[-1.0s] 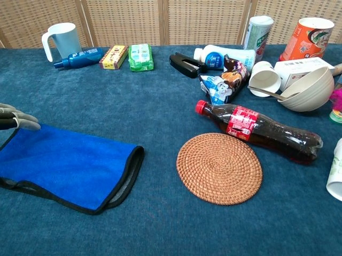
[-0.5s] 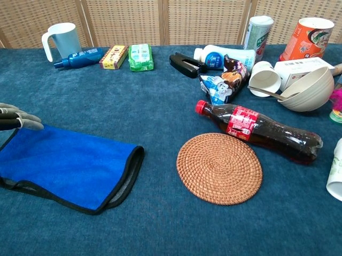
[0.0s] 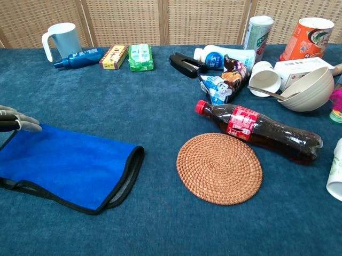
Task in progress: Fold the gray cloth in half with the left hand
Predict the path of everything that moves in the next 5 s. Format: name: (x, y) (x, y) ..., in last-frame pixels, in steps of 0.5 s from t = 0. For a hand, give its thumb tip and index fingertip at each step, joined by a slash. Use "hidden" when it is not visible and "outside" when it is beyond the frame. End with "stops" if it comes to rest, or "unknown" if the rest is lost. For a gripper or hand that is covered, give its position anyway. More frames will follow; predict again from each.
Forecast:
blue cloth with black trim: (64, 165) (64, 165) (64, 165) (64, 165) (64, 165) (64, 165) (64, 165) (64, 165) (64, 165) (64, 164) (50, 154)
five-fingered robot hand: (0, 151)/(42, 130) (0, 141)/(44, 116) (0, 149)/(41, 125) (0, 141)/(40, 115) (7, 131)/(38, 110) (17, 128)/(40, 113) (25, 129)/(44, 116) (28, 132)/(41, 123) (28, 130)/(33, 122) (29, 126)/(30, 121) (14, 118)/(15, 113)

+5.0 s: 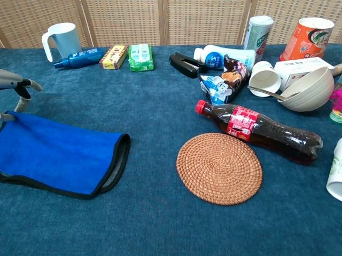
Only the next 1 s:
five-fingered robot hand: (14, 118)/(15, 113) (11, 115)/(41, 94) (3, 108)/(35, 73)

